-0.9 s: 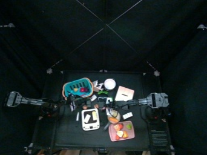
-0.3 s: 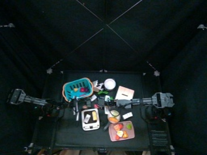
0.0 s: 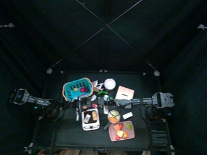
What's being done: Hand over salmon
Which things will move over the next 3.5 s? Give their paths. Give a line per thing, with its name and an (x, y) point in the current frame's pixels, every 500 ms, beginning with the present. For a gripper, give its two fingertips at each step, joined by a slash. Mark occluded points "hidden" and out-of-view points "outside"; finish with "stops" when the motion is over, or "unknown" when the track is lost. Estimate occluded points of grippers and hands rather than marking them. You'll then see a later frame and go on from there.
pink-red salmon piece: (95, 105) (96, 102) (96, 99) (96, 100) (95, 100) stops
left gripper: (87, 102)/(87, 108) (87, 100)/(87, 107) (87, 98)/(88, 106) (91, 98)/(91, 105) (93, 98)/(93, 105) (95, 98)/(95, 105) (95, 100)/(95, 103) (94, 100)/(94, 103)
right gripper: (96, 104)/(96, 107) (98, 100)/(97, 103) (97, 98)/(97, 101) (97, 98)/(97, 101) (97, 99)/(96, 102) stops

